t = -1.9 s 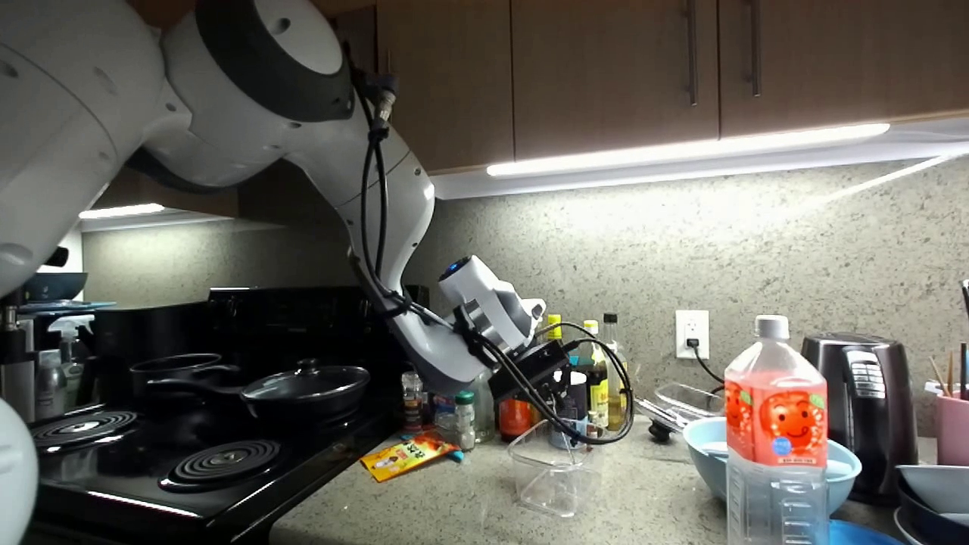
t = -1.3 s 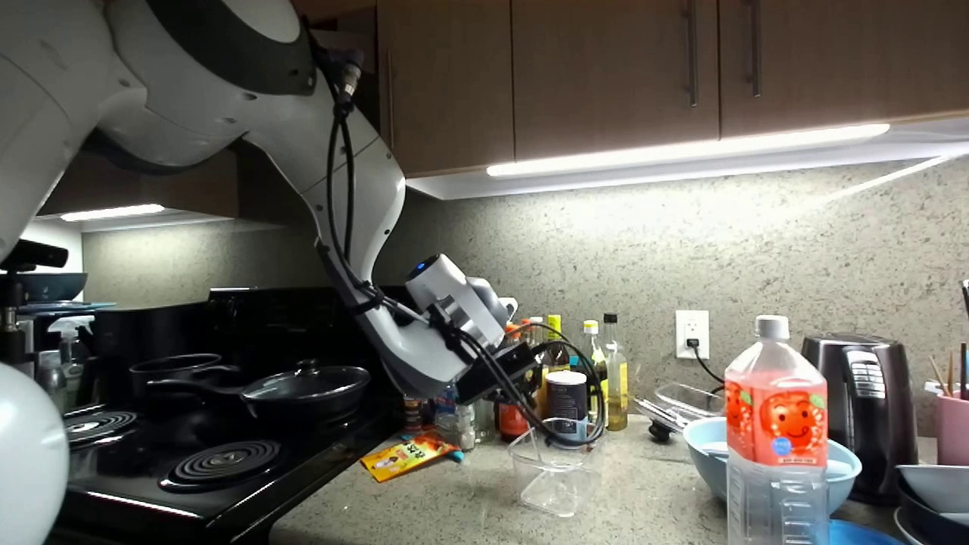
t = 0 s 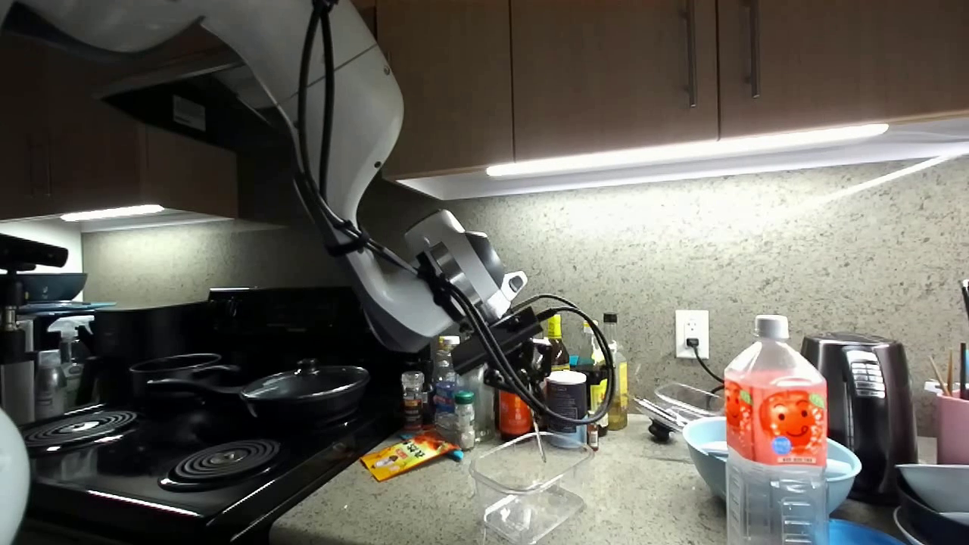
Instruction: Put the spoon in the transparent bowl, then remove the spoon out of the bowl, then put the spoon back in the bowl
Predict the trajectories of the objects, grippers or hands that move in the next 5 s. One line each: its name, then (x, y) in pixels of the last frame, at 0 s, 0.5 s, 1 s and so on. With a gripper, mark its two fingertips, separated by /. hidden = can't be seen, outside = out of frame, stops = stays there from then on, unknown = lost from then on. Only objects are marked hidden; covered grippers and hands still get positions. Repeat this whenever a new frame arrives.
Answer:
metal spoon: (538, 433) (532, 443) (526, 453) (536, 459) (579, 457) (592, 467) (579, 471) (579, 473) (614, 489) (619, 501) (617, 503)
gripper: (545, 399)/(543, 400) (522, 393)/(519, 394) (539, 426)/(536, 427) (557, 452)/(555, 452) (623, 428)/(620, 429) (617, 445)/(615, 445) (591, 450)/(588, 450) (592, 444)/(590, 444) (634, 466)/(631, 466) (634, 485)/(631, 485) (632, 490)/(626, 489)

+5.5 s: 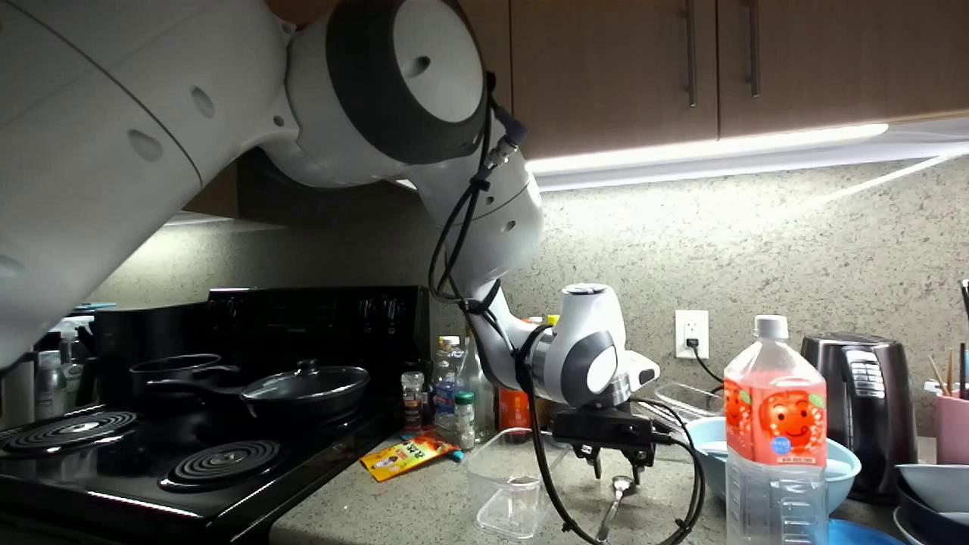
gripper: (636, 481)/(603, 476) (612, 429)/(564, 428) (611, 433)/(562, 431) (603, 418)/(556, 418) (603, 417)/(556, 417) (617, 416)/(570, 417) (640, 419)/(591, 421) (640, 420)/(591, 422) (641, 425)/(591, 426) (645, 437)/(595, 435) (653, 455)/(603, 449)

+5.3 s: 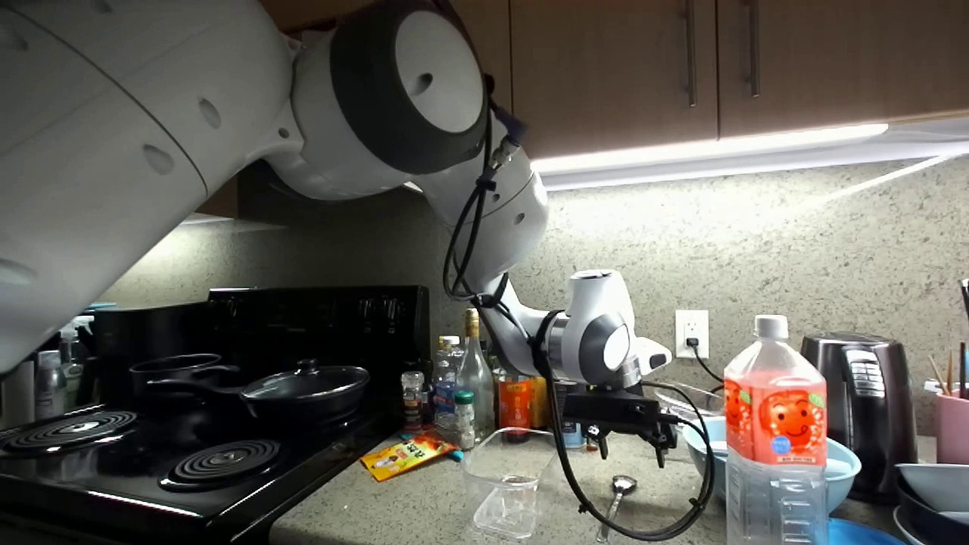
metal spoon: (615, 504) (615, 504) (615, 504) (625, 510) (636, 516) (651, 522) (647, 521) (643, 519) (633, 507) (610, 488) (611, 493)
large plastic juice bottle with orange label: (775, 442) (775, 442) (775, 442) (787, 443) (798, 444) stops
gripper: (660, 465)/(609, 457) (668, 457)/(617, 452) (668, 457)/(617, 452) (670, 465)/(618, 459) (692, 516)/(635, 502) (692, 517)/(636, 502) (683, 510)/(646, 501) (678, 508)/(650, 501) (659, 486)/(633, 480) (631, 466)/(603, 460) (628, 467)/(608, 463)

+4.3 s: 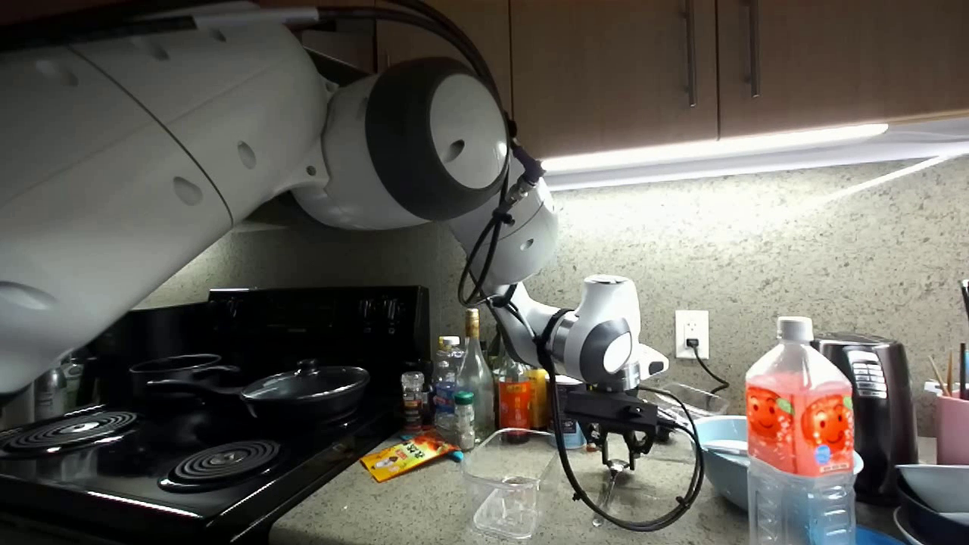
metal spoon: (610, 487) (609, 490) (615, 500) (618, 501) (622, 502) (621, 489) (614, 470) (603, 448) (593, 429) (587, 411) (601, 402)
gripper: (633, 467)/(609, 461) (628, 466)/(605, 461) (643, 486)/(607, 476) (653, 497)/(611, 485) (652, 495)/(628, 489) (651, 491)/(627, 485) (635, 439)/(613, 437) (629, 422)/(607, 422) (621, 396)/(600, 397) (608, 383)/(586, 385) (619, 374)/(596, 378)

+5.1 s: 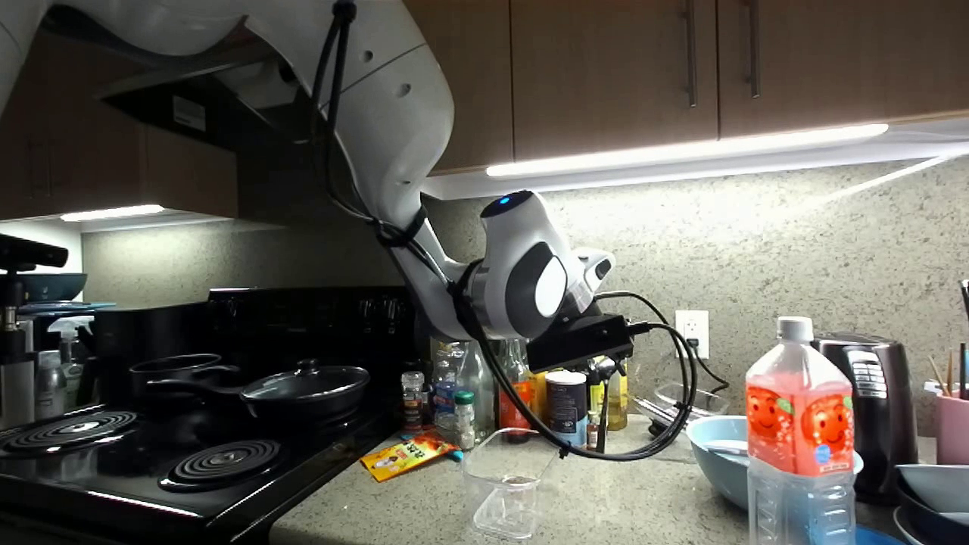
metal spoon: (604, 400) (564, 404) (533, 406) (496, 428) (526, 440) (560, 451) (595, 462) (599, 455) (592, 459) (588, 468) (585, 476)
transparent plastic bowl: (512, 481) (512, 481) (512, 481) (512, 481) (529, 480) (547, 478) (565, 477) (576, 474) (577, 475) (575, 481) (573, 487)
gripper: (621, 373)/(599, 379) (579, 374)/(558, 381) (551, 377)/(530, 383) (518, 405)/(495, 406) (543, 407)/(521, 407) (561, 422)/(539, 419) (611, 426)/(589, 428) (615, 411)/(595, 416) (606, 413)/(587, 419) (596, 381)/(577, 387) (604, 422)/(582, 427)

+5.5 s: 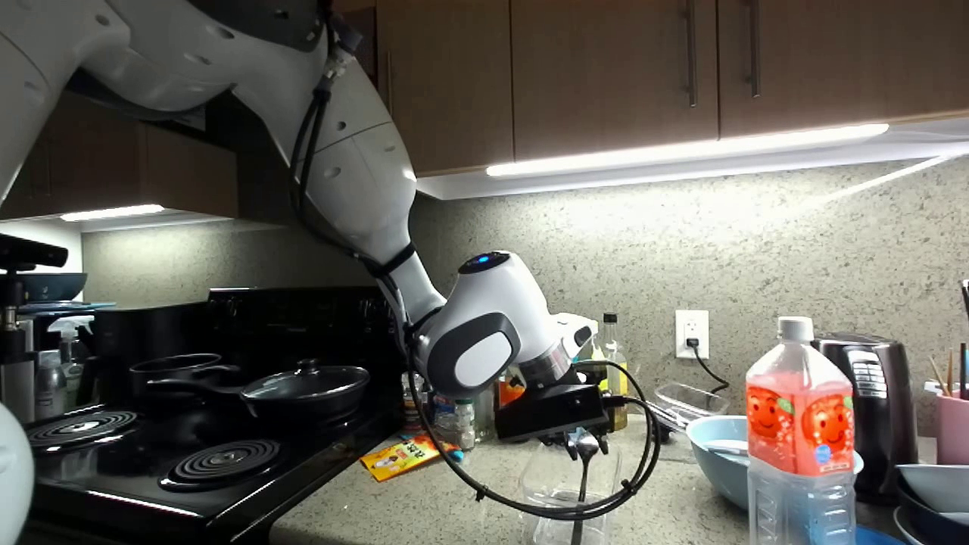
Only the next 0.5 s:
gripper: (603, 450)/(576, 455) (606, 443)/(555, 453)

